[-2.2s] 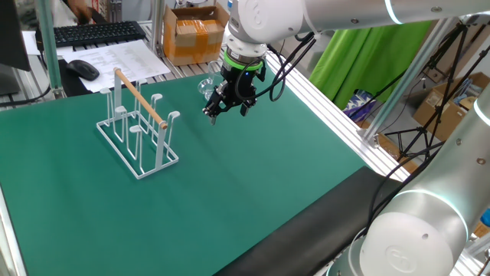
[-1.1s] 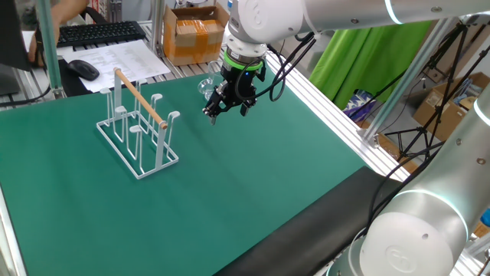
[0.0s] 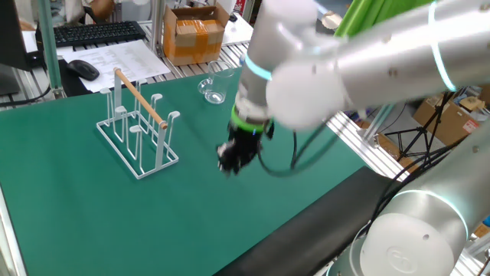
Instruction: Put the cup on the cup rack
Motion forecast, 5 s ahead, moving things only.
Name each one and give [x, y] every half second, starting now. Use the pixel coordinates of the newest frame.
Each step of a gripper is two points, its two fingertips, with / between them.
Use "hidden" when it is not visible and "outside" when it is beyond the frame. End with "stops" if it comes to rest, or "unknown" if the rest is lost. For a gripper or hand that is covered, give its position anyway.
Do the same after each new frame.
gripper: [224, 180]/[232, 178] [218, 203]/[224, 201] [217, 198]/[217, 198] [208, 165]/[208, 165] [214, 145]/[214, 145] [221, 124]/[221, 124] [226, 122]/[226, 122] [227, 115]/[227, 115] [230, 115]/[230, 115] stops

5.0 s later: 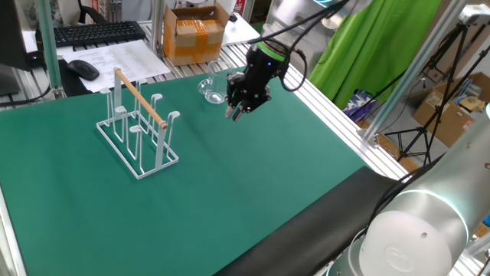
gripper: [228, 118]/[230, 118] [226, 108]/[226, 108] [222, 96]/[222, 96] [218, 84]/[218, 84] [218, 86]/[218, 86] stops

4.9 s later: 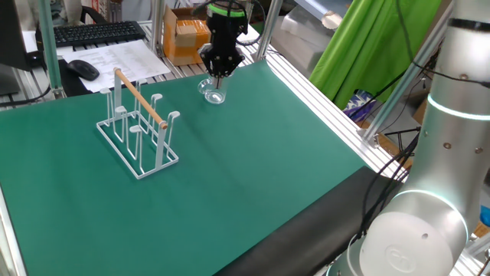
gripper: [216, 88]/[216, 88] [216, 89]/[216, 89] [216, 89]/[216, 89] [215, 89]/[216, 89] [211, 84]/[221, 84] [208, 73]/[216, 72] [207, 70]/[220, 70] [206, 61]/[219, 61] [211, 62]/[223, 61] stops

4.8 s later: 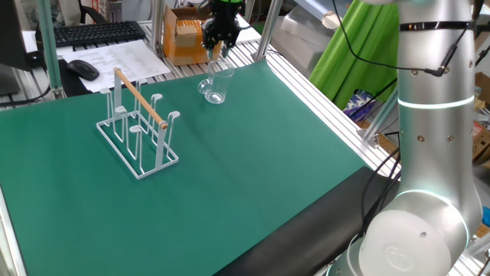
gripper: [210, 59]/[221, 58] [210, 64]/[221, 63] [207, 68]/[217, 67] [207, 72]/[218, 71] [206, 75]/[217, 75] [206, 78]/[216, 77] [208, 78]/[213, 77] [211, 76]/[213, 76] [212, 74]/[213, 74] [211, 77]/[212, 77] [207, 75]/[208, 75]

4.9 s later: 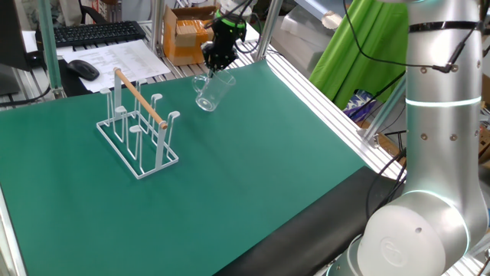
clear glass mug: [213, 90] [210, 88] [208, 90] [207, 88] [207, 87] [204, 85] [202, 84] [203, 87] stops
gripper: [209, 77]/[210, 77] [206, 73]/[207, 73] [205, 74]/[206, 74] [205, 70]/[206, 70] [204, 71]/[204, 72] [202, 68]/[203, 68] [201, 68]/[202, 69] [199, 70]/[200, 70] stops

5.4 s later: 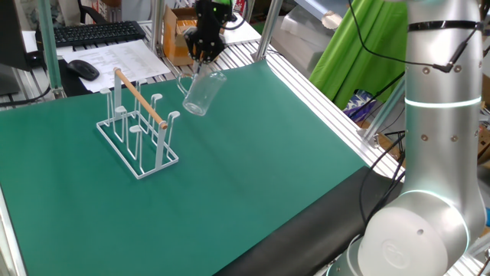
clear glass mug: [201, 90] [202, 93] [205, 97] [208, 99] [210, 104] [211, 109] [210, 110] [210, 111] [207, 112] stops
gripper: [196, 74]/[197, 74] [195, 79]/[196, 79] [199, 83]/[200, 83] [201, 84]/[202, 84] [205, 93]/[206, 93] [204, 98]/[205, 98] [204, 99]/[205, 99] [203, 100]/[204, 100] [197, 101]/[209, 102] [194, 97]/[206, 97] [192, 90]/[205, 91]

